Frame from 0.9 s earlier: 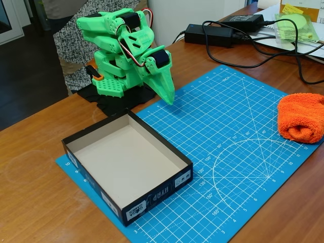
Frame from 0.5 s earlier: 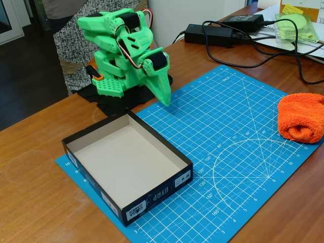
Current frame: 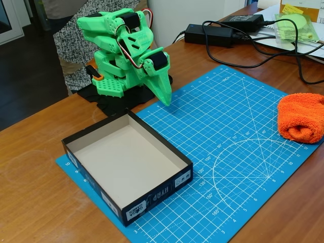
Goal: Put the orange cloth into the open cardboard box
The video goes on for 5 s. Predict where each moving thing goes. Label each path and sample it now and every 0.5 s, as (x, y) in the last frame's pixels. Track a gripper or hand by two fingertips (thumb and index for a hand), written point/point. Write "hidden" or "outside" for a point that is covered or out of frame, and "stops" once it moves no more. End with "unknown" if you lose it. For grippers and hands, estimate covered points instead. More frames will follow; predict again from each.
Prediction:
orange cloth: (305, 117) (305, 117) (305, 117) (305, 117) (302, 117) (299, 116) (292, 114) (279, 109) (215, 92) (149, 99) (123, 132)
human hand: outside outside (0, 223)/(35, 204) (34, 237)/(85, 226) outside outside outside outside outside outside outside
gripper: (169, 104)/(169, 104) (181, 77)/(181, 77) (238, 72)/(264, 69) (267, 96)/(310, 94) (277, 123)/(319, 121) (282, 127)/(307, 125) (280, 124)/(281, 123) (272, 106)/(273, 106) (201, 63)/(202, 63) (137, 92)/(138, 92) (115, 134)/(115, 134)

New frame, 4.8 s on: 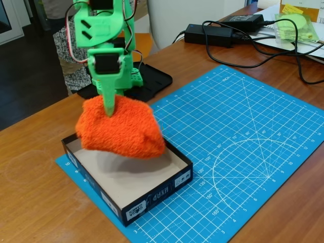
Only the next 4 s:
orange cloth: (120, 127) (127, 140) (133, 154) (135, 159) stops
gripper: (114, 116)/(114, 116) (125, 148)/(126, 149) (127, 126)/(129, 136) (159, 59)/(167, 39) (176, 93)/(181, 88) (170, 102)/(170, 102) (165, 105)/(165, 105) (171, 102)/(171, 102) (171, 102)/(171, 102)

